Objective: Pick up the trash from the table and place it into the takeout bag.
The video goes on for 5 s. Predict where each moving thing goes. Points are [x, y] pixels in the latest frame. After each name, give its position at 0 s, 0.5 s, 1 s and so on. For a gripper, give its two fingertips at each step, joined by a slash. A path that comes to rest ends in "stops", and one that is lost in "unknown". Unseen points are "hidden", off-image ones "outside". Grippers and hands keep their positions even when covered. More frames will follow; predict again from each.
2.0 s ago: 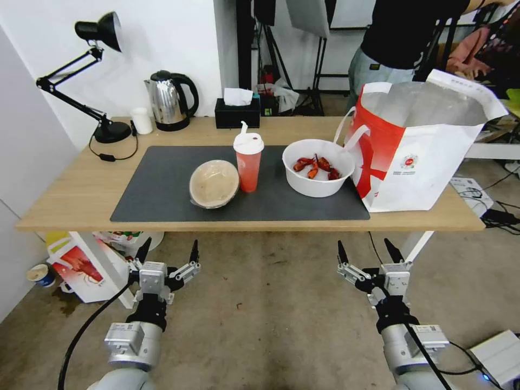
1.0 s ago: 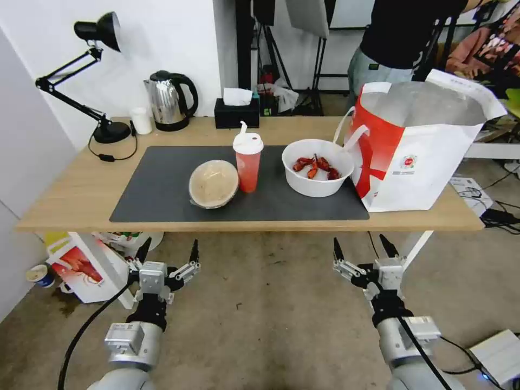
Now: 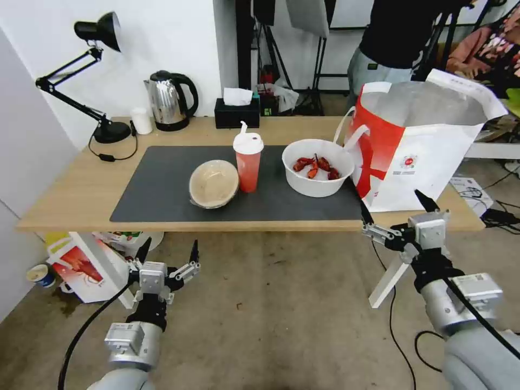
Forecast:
robot's right gripper: [416, 192]/[364, 202] [364, 137]/[324, 168] [340, 124]/[318, 164] [318, 126]/[313, 165] [317, 126]/[320, 164] [325, 128]/[330, 163] [318, 136]/[316, 166] [318, 152]/[322, 183] [317, 166]/[325, 196] [317, 166]/[325, 196] [322, 171]/[330, 199]

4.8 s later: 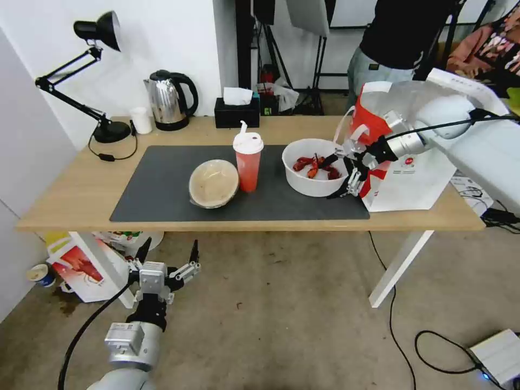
white plastic bowl with red food scraps: [318, 167] [317, 167] [317, 167] [316, 167] [312, 169] [310, 169] [309, 168] [308, 156] [301, 125] [299, 96] [302, 71]
robot's right gripper: [320, 169]/[328, 198] [323, 172]/[330, 200] [322, 174]/[329, 200] [320, 178]/[325, 199] [319, 185]/[321, 194] [317, 190]/[317, 191] [314, 183]/[314, 183] [309, 166]/[309, 166] [302, 136]/[302, 136] [298, 98]/[298, 98] [299, 66]/[299, 66]

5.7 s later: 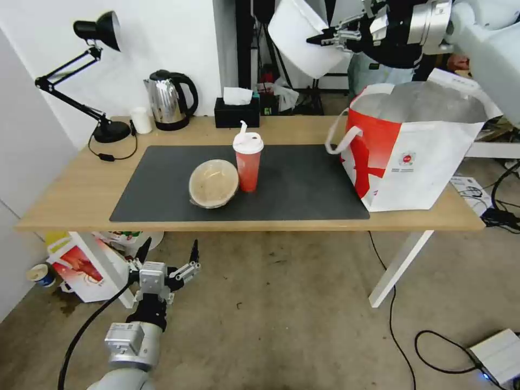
white plastic bowl with red food scraps: [307, 36] [333, 41] [367, 67] [398, 83] [402, 88] [400, 100] [393, 118] hidden hidden hidden hidden
robot's right gripper: [307, 44]/[307, 44] [314, 39]/[314, 39] [358, 68]/[358, 69] [400, 89]/[400, 89] [404, 92]/[404, 92] [401, 107]/[401, 107] [404, 107]/[401, 113] [413, 92]/[403, 113] [416, 60]/[396, 84] [434, 6]/[396, 23] [396, 55]/[350, 60]

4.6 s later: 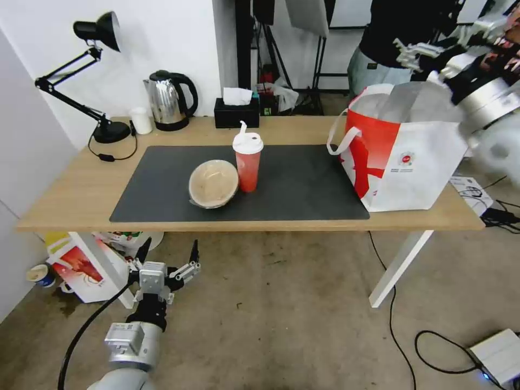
robot's right gripper: [429, 12]/[388, 24] [391, 65]/[344, 72] [371, 132]/[322, 145] [388, 179]/[333, 186] [383, 201]/[330, 210] [376, 210]/[326, 222] [381, 227]/[333, 235] [385, 239]/[337, 244] [392, 244]/[343, 246] [390, 246]/[341, 248] [392, 236]/[342, 239]

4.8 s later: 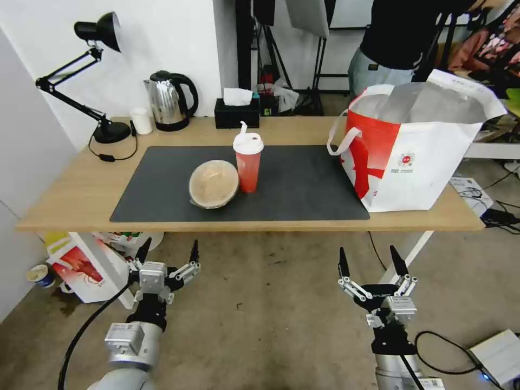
robot's right gripper: [390, 246]/[342, 248] [399, 206]/[345, 212] [353, 169]/[308, 183] [312, 158]/[277, 174] [306, 162]/[273, 175] [304, 166]/[272, 177] [303, 159]/[271, 169] [297, 154]/[266, 163] [292, 150]/[263, 158] [284, 154]/[255, 162] [276, 153]/[248, 161]

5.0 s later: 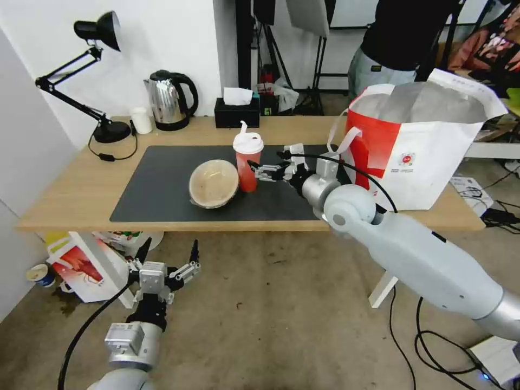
red cup with white lid: [249, 160] [249, 160] [249, 160] [248, 160] [247, 160] [248, 160] [255, 147] [278, 111] [327, 60] [383, 39] [418, 46]
robot's right gripper: [276, 153]/[248, 161] [269, 155]/[241, 163] [267, 151]/[239, 159] [262, 152]/[235, 159] [253, 154]/[232, 161] [250, 157]/[240, 159] [251, 152]/[249, 152] [275, 105]/[273, 105] [311, 60]/[309, 60] [370, 33]/[368, 33] [420, 43]/[418, 43]

